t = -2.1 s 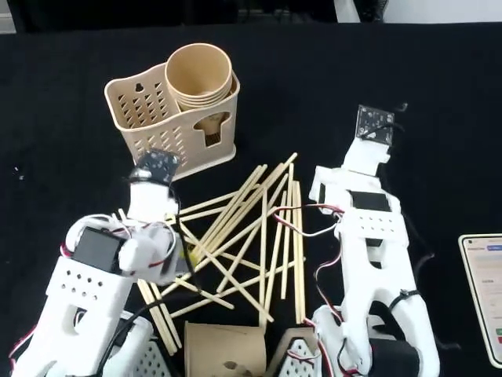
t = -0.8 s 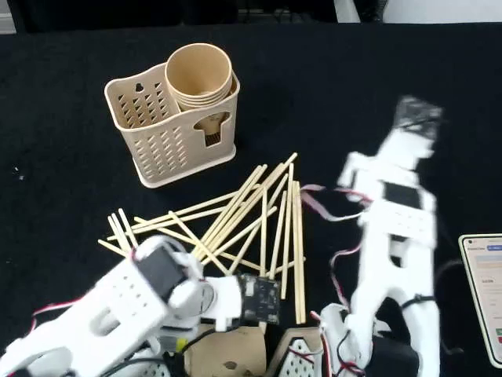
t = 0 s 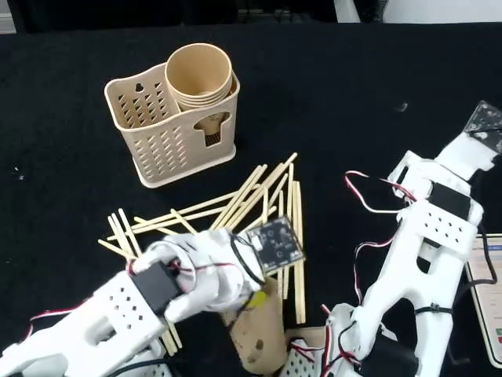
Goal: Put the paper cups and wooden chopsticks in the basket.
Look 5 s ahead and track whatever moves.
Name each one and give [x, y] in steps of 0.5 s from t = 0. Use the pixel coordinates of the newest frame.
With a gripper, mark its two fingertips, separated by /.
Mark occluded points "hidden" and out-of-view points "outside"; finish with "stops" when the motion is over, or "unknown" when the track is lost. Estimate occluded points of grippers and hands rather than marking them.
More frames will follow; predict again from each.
brown paper cup: [255, 327] [262, 341] [262, 355] [259, 355] [245, 347] [241, 275] [187, 82] [205, 58] [201, 55] [200, 67] [198, 73]
left gripper: [251, 303]/[235, 305] [260, 337]/[242, 332] [252, 360]/[236, 350] [249, 344]/[234, 335] [229, 339]/[220, 333] [220, 271]/[210, 267] [153, 79]/[144, 77] [184, 56]/[174, 54] [182, 53]/[171, 52] [182, 51]/[168, 49] [160, 8]/[146, 14]
right gripper: [408, 196]/[413, 200] [412, 198]/[417, 201] [413, 198]/[418, 201] [413, 198]/[418, 201] [413, 198]/[418, 201] [413, 198]/[418, 201] [386, 193]/[392, 196] [376, 193]/[383, 196] stops

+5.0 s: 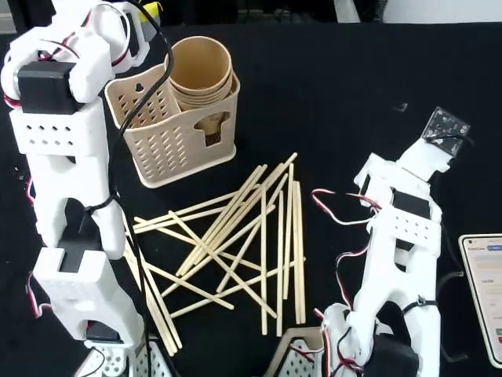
wooden chopstick: [288, 231] [288, 231] [288, 231] [288, 231] [297, 230] [307, 205] [315, 163] [294, 123] [231, 94] [158, 69] [130, 65]
wooden chopstick: [300, 251] [300, 251] [300, 251] [300, 251] [305, 245] [315, 226] [324, 189] [303, 152] [238, 119] [164, 86] [135, 82]
wooden chopstick: [296, 252] [296, 252] [296, 252] [295, 252] [296, 253] [307, 236] [302, 229] [295, 232] stops
left gripper: [160, 8]/[146, 14] [107, 75]/[98, 84] [97, 161]/[89, 169] [106, 193]/[103, 204] [107, 196]/[106, 207] stops
right gripper: [375, 195]/[381, 198] [339, 200]/[348, 201] [304, 207]/[320, 206] [288, 204]/[308, 201] [289, 200]/[301, 198] [302, 186]/[311, 184] [313, 156]/[322, 154] [292, 112]/[301, 109] [216, 67]/[226, 64] [129, 24]/[140, 21] [107, 38]/[125, 31]

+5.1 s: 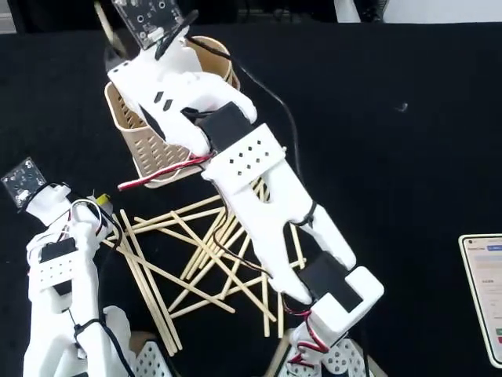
wooden chopstick: [130, 67] [135, 123] stops
wooden chopstick: [135, 85] [133, 127] stops
wooden chopstick: [224, 266] [224, 266] [224, 266] [225, 267] [236, 266] [257, 242] [260, 233] [268, 240] [272, 248] [273, 245] [267, 241]
wooden chopstick: [168, 276] [168, 276] [168, 276] [168, 276] [170, 279] [170, 281] [170, 281] [170, 281] [170, 281] [170, 281] [166, 289]
wooden chopstick: [217, 257] [217, 257] [217, 257] [220, 258] [232, 264] [243, 268] [242, 267] [242, 268] [242, 268] [242, 269] [234, 269]
wooden chopstick: [248, 236] [248, 236] [248, 236] [250, 236] [258, 240] [263, 243] [263, 243] [263, 243] [263, 243] [263, 243] [258, 242]
wooden chopstick: [280, 265] [280, 265] [280, 265] [280, 265] [284, 266] [288, 267] [284, 270] [284, 276] stops
wooden chopstick: [264, 262] [264, 262] [264, 262] [266, 263] [273, 269] [282, 273] [275, 263] [270, 246] [275, 245] [275, 245] [269, 246]
wooden chopstick: [243, 206] [243, 206] [243, 206] [245, 206] [253, 209] stops
wooden chopstick: [233, 212] [233, 212] [233, 212] [235, 213] [244, 218] [252, 219] stops
wooden chopstick: [218, 221] [218, 221] [218, 221] [219, 221] [225, 223] [239, 226] [281, 233] [285, 245] [287, 244] [288, 243] [292, 252]
wooden chopstick: [224, 220] [224, 220] [224, 220] [225, 220] [233, 219] [247, 225] [264, 240] [277, 261] [279, 263] [281, 262] [274, 254]
right gripper: [111, 49]/[132, 41] [166, 130]/[188, 116] [215, 217]/[235, 206] [205, 236]/[225, 223] [216, 224]/[235, 215] [231, 215]/[243, 209] [246, 225]/[260, 218] [260, 236]/[276, 227] [271, 246]/[286, 236] [263, 272]/[280, 260] [263, 272]/[280, 260]

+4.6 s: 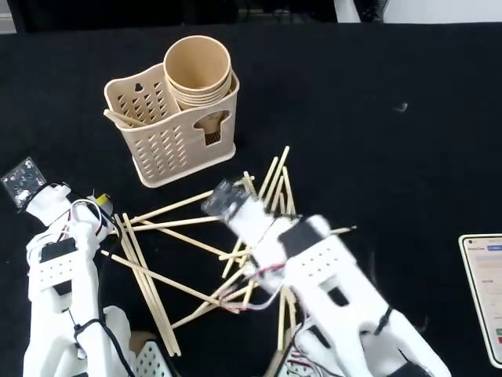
wooden chopstick: [274, 243] [266, 241] [257, 238] [255, 245] [250, 242] [246, 240] [245, 243] [241, 218] [208, 127] [150, 69] [129, 64]
wooden chopstick: [170, 281] [164, 291] [158, 302] [151, 315] [149, 311] stops
wooden chopstick: [242, 269] [233, 269] [224, 270] [221, 276] [229, 277] [235, 279] stops
wooden chopstick: [263, 243] [257, 242] stops
wooden chopstick: [284, 276] [284, 278] [284, 280] [283, 280] [270, 281] [259, 281] stops
wooden chopstick: [275, 245] [268, 246] [261, 247] [260, 262] [245, 264] [234, 265] stops
wooden chopstick: [288, 243] [293, 255] [298, 267] [294, 265] [290, 260] [287, 255] [289, 255] [291, 252] stops
wooden chopstick: [281, 262] [272, 252] [263, 243] [263, 248] [256, 246] [251, 245] [249, 246] [244, 220] [211, 130] [153, 71] [131, 66]
right gripper: [260, 278]/[278, 265] [264, 271]/[280, 258] [267, 264]/[282, 251] [270, 276]/[285, 264] [269, 267]/[285, 254] [267, 260]/[283, 248] [262, 263]/[273, 254] [265, 240]/[272, 234] [213, 139]/[223, 132] [132, 49]/[143, 42] [114, 42]/[124, 37]

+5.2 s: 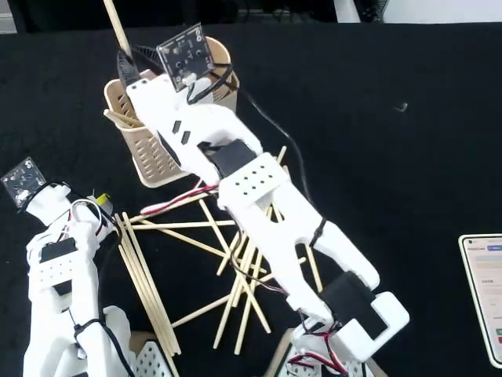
wooden chopstick: [132, 64] [132, 92] [132, 109] stops
wooden chopstick: [238, 280] [238, 280] [238, 280] [237, 280] [237, 285] [236, 289] stops
wooden chopstick: [235, 265] [235, 265] [235, 265] [239, 263] [260, 251] [280, 239] [291, 240] [303, 253] [308, 258] stops
wooden chopstick: [304, 233] hidden hidden [304, 233] hidden hidden hidden [307, 233] [307, 233] [315, 225] [330, 208]
wooden chopstick: [293, 250] hidden hidden [293, 250] hidden hidden hidden [312, 240] [312, 238] [318, 228] [330, 206]
wooden chopstick: [133, 67] [133, 94] [133, 110] stops
wooden chopstick: [179, 225] [179, 225] [179, 225] [179, 226] [177, 232] [176, 237] stops
right gripper: [122, 52]/[132, 47] [148, 104]/[165, 95] [183, 180]/[204, 168] [228, 267]/[246, 253] [250, 257]/[268, 244] [272, 247]/[289, 236] [282, 241]/[299, 230] [288, 228]/[306, 218] [289, 213]/[308, 203] [296, 203]/[307, 196] [313, 188]/[320, 183]

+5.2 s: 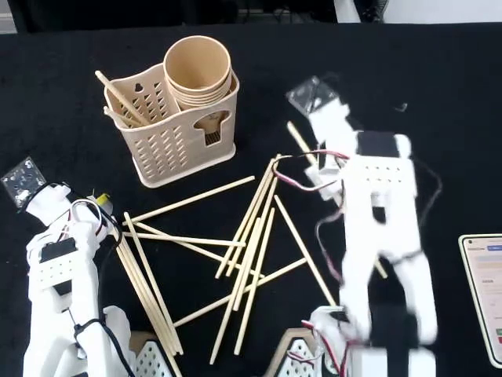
wooden chopstick: [235, 291] [235, 291] [235, 291] [235, 291] [235, 291] [235, 291] [235, 291] [243, 298] [288, 297] [318, 299] [322, 306]
wooden chopstick: [256, 243] [256, 243] [256, 243] [256, 243] [256, 243] [256, 243] [254, 243] [254, 250] [276, 248] [290, 243] [290, 243]
wooden chopstick: [255, 281] [255, 281] [255, 281] [255, 281] [255, 281] [255, 281] [255, 281] [259, 284] [288, 284] [306, 283] [305, 283]
wooden chopstick: [308, 258] hidden hidden [308, 258] hidden hidden [308, 253] [309, 247] [318, 247] [323, 250] [323, 250]
wooden chopstick: [337, 200] [226, 122] [137, 62] [135, 78] [135, 85] stops
wooden chopstick: [247, 216] [247, 216] [247, 216] [247, 216] [247, 216] [247, 216] [247, 216] [247, 218] [279, 200] [297, 152] [293, 106]
wooden chopstick: [252, 217] [252, 217] [252, 217] [252, 217] [252, 217] [252, 217] [251, 217] [251, 219] [283, 200] [302, 152] [299, 108]
wooden chopstick: [336, 196] [226, 121] [138, 66] [134, 94] [133, 105] stops
wooden chopstick: [133, 110] [133, 110] [133, 110] hidden [157, 112] stops
right gripper: [322, 179]/[329, 174] [202, 84]/[212, 78] [109, 15]/[123, 9] [118, 54]/[142, 44] [191, 175]/[215, 162] [241, 226]/[266, 218] [244, 221]/[268, 216] [244, 213]/[259, 210] [277, 193]/[286, 191] [294, 146]/[304, 144] [289, 101]/[300, 97]

